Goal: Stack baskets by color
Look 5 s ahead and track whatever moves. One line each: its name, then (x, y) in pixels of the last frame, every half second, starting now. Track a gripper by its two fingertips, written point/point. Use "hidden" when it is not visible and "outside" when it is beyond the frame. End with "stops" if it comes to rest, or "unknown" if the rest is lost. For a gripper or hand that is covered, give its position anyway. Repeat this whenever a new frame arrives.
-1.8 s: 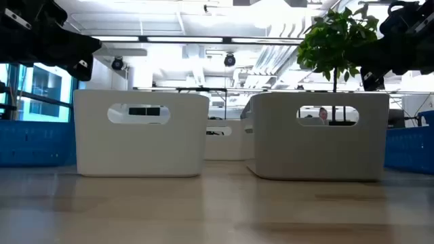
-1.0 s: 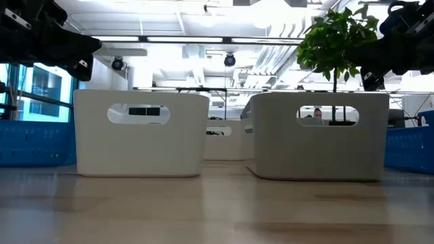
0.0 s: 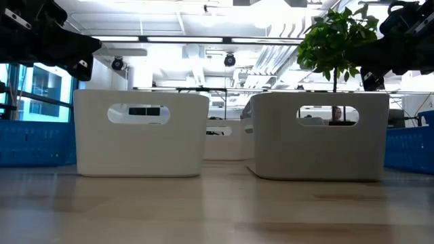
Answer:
robot's right gripper: (344, 56)/(344, 56) (344, 56)/(344, 56) (344, 56)/(344, 56) (344, 56)/(344, 56) (343, 56)/(343, 56) outside (342, 13)/(340, 17) (317, 22)/(318, 45) (287, 44)/(297, 61) (288, 107)/(308, 109) (301, 143)/(322, 142)

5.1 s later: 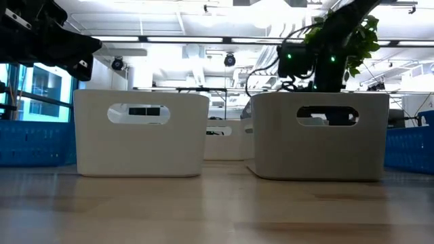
grey plastic basket: hidden hidden (305, 140) (305, 140) (305, 140) (305, 140) (305, 140) (304, 134) (298, 104) (290, 65) (286, 40)
robot's right gripper: (302, 147)/(324, 146) (309, 146)/(310, 147) (317, 111)/(317, 111) (310, 109)/(317, 111) (309, 110)/(327, 119) (318, 133)/(339, 138) (324, 147)/(344, 150) (334, 149)/(335, 149) (323, 116)/(323, 116) (313, 95)/(313, 95) (313, 67)/(313, 67)

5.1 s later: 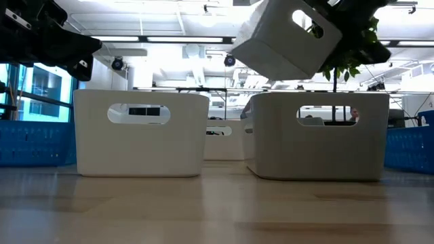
grey plastic basket: (316, 136) (316, 136) (316, 136) (317, 136) (325, 137) (334, 138) stops
grey plastic basket: (286, 37) (313, 37) (319, 45) (324, 59) (332, 78) (335, 98) (333, 106) (334, 112) (334, 117) stops
robot's right gripper: (316, 68)/(316, 68) (354, 62)/(354, 62) (362, 77)/(362, 77) (379, 89)/(379, 89) (393, 108)/(393, 108) (385, 111)/(385, 111) (382, 111)/(401, 115) (374, 99)/(403, 106) (371, 73)/(390, 83) (373, 66)/(386, 79) (351, 38)/(357, 55)

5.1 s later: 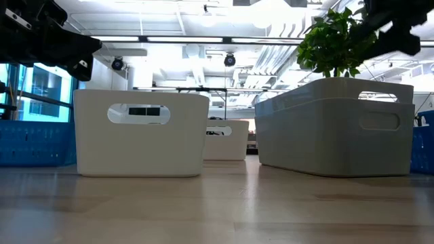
robot's left gripper: (98, 27)/(97, 27) (98, 27)/(97, 27) (97, 27)/(97, 27) (98, 27)/(97, 27) outside outside outside outside outside outside outside
robot's right gripper: (353, 44)/(359, 60) (339, 20)/(338, 41) (343, 5)/(338, 29) (344, 2)/(338, 27) outside/(340, 21) outside/(339, 20) outside/(339, 18) outside/(338, 12) outside/(337, 7) stops

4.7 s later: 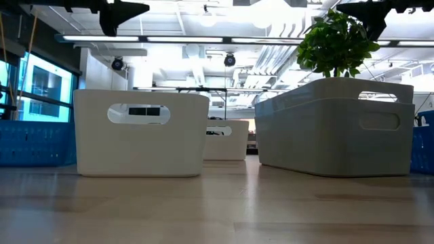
grey plastic basket: hidden hidden hidden hidden hidden hidden hidden hidden hidden (294, 37) (312, 50)
robot's left gripper: outside outside (128, 52)/(140, 43) (106, 81)/(106, 76) (101, 101)/(92, 104) (107, 118)/(100, 119) (108, 103)/(108, 103) (147, 24)/(147, 24) outside outside (310, 10)/(310, 10)

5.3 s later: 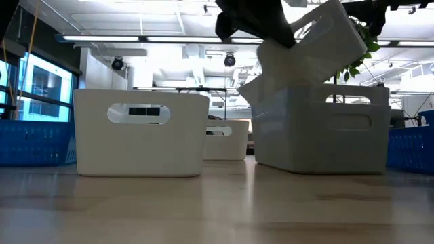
grey plastic basket: (321, 138) (295, 138) (274, 138) (272, 138) (269, 138) (262, 137) (249, 137) (245, 137) (249, 137) stops
grey plastic basket: (320, 121) (294, 121) (274, 121) (272, 121) (269, 120) (262, 120) (248, 120) (244, 120) (249, 120) stops
grey plastic basket: (304, 57) (288, 68) (275, 59) (262, 56) (261, 60) (255, 68) (245, 84) (244, 95) (249, 99) stops
white plastic basket: (140, 134) (140, 134) (140, 134) (140, 134) (140, 134) (140, 134) (125, 133) (115, 133) stops
robot's left gripper: (291, 28)/(291, 28) (263, 47)/(263, 47) (245, 34)/(245, 34) (233, 33)/(233, 33) (228, 36)/(228, 36) (224, 45)/(224, 45) (210, 61)/(210, 61) (215, 54)/(215, 54) (218, 56)/(216, 55) (220, 42)/(210, 30) outside

